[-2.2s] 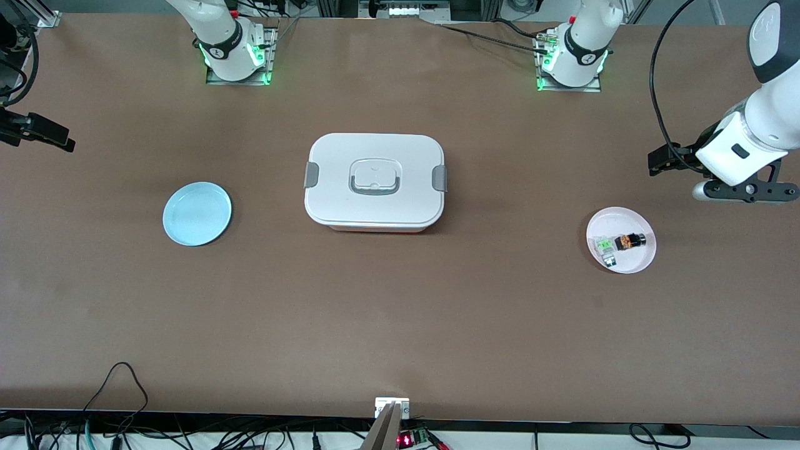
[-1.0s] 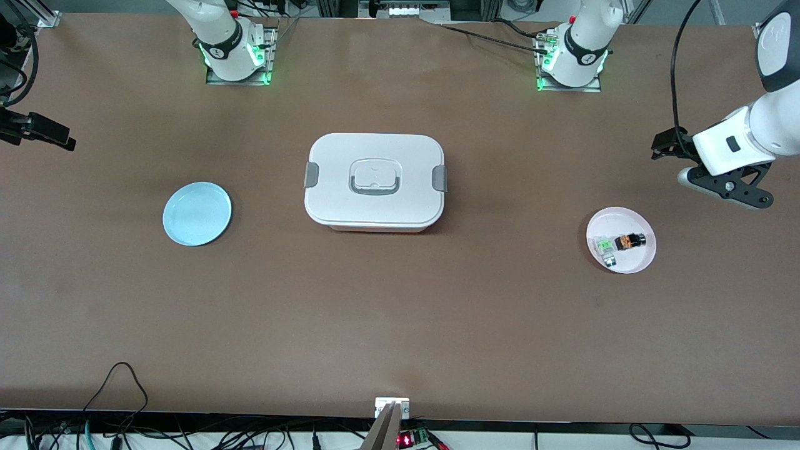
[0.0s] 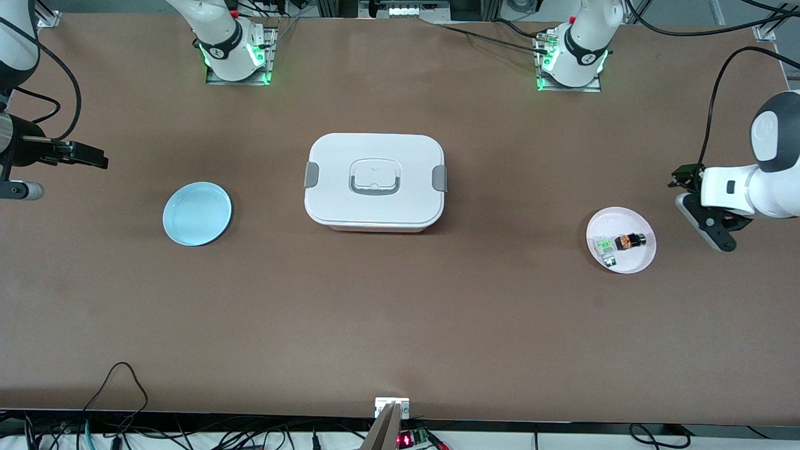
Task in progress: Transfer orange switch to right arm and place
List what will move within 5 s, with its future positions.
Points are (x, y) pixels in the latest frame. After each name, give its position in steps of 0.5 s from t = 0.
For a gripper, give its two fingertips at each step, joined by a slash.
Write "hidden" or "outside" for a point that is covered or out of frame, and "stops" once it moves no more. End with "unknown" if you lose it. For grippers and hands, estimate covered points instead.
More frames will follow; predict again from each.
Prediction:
orange and black switch: (630, 241) (630, 241) (630, 241) (630, 241) (630, 241) (630, 241) (631, 239) (631, 228) (583, 210) (535, 192) (482, 172)
robot's left gripper: (672, 186)/(698, 217) (652, 207)/(689, 223) (639, 233)/(675, 235) (629, 243)/(662, 239) (622, 245)/(653, 241) (615, 246)/(645, 242) (619, 247)/(642, 244) (625, 230)/(651, 229) (585, 207)/(607, 219) (529, 189)/(540, 213) (473, 153)/(469, 183)
robot's right gripper: (58, 161)/(104, 164) (61, 162)/(106, 165) (64, 163)/(108, 166) (78, 166)/(120, 166) (107, 166)/(141, 164) (144, 176)/(164, 174) (167, 180)/(172, 177) (185, 186)/(181, 185) (207, 186)/(201, 182) (234, 188)/(231, 184) (270, 190)/(269, 184)

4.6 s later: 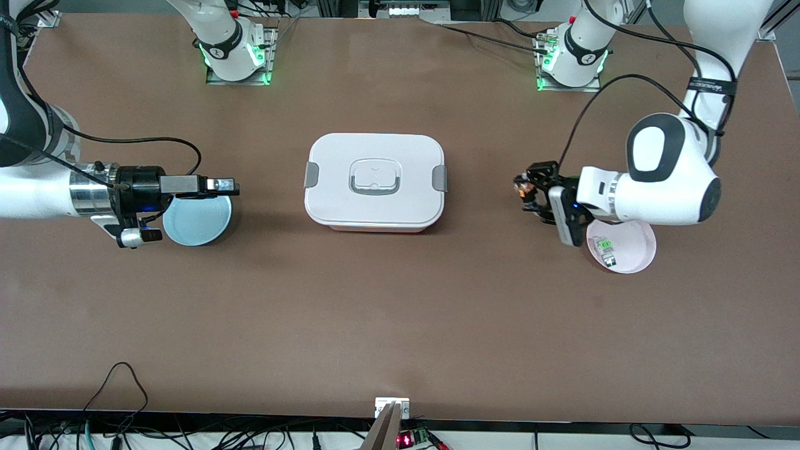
orange and black switch: (525, 189) (471, 168) (428, 157) (397, 153) (391, 151) stops
robot's left gripper: (514, 180)/(522, 205) (465, 149)/(459, 180) (408, 138)/(405, 168) (386, 141)/(389, 171) (381, 139)/(384, 169) stops
robot's right gripper: (241, 189)/(237, 185) (275, 188)/(275, 182) (290, 185)/(292, 180) (315, 185)/(323, 182) (329, 189)/(334, 190) (347, 183)/(348, 184) (361, 174)/(364, 174) (372, 167)/(372, 167) (381, 161)/(382, 159) (384, 154)/(386, 152) (392, 148)/(393, 146)

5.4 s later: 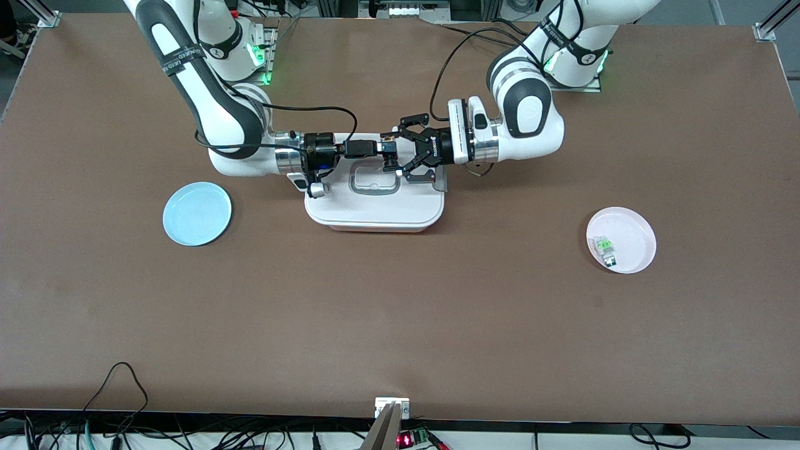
orange and black switch: (390, 151) (390, 151) (390, 151) (381, 156) (361, 166) (342, 176) (311, 188) (269, 198) (228, 203) (189, 207) (183, 209)
robot's left gripper: (380, 139)/(383, 170) (380, 139)/(383, 170) (381, 137)/(384, 171) (381, 133)/(385, 173) (382, 134)/(386, 174) (383, 136)/(388, 178) (391, 137)/(393, 181) (428, 141)/(428, 186) (473, 150)/(481, 190) (559, 155)/(581, 191) (611, 152)/(650, 181)
robot's right gripper: (395, 148)/(396, 146) (395, 148)/(396, 146) (395, 148)/(396, 146) (396, 147)/(397, 145) (391, 154)/(393, 152) (361, 169)/(365, 166) (310, 185)/(318, 180) (268, 195)/(278, 189) (214, 205)/(227, 196) (171, 213)/(183, 200) (168, 221)/(176, 206)

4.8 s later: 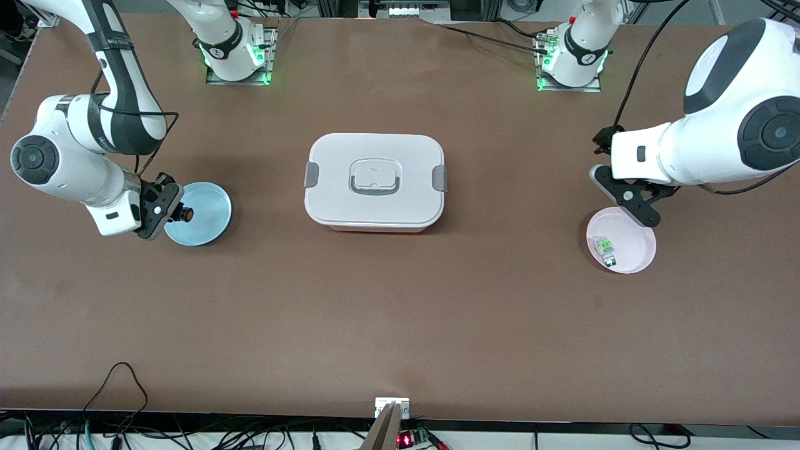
orange and black switch: (180, 210) (189, 206) (194, 204) (199, 210) stops
robot's left gripper: (600, 150)/(634, 182) (635, 158)/(686, 176) (686, 158)/(737, 164) (666, 152)/(719, 158) (657, 147)/(710, 154) (658, 149)/(710, 155) (656, 154)/(708, 160) stops
robot's right gripper: (168, 220)/(177, 205) (179, 216)/(186, 202) (184, 214)/(190, 200) (190, 221)/(196, 207) (191, 222)/(197, 207) (175, 227)/(192, 199) (138, 238)/(165, 209) (117, 226)/(158, 206) (79, 184)/(127, 185) (8, 152)/(56, 160) (6, 126)/(56, 134)

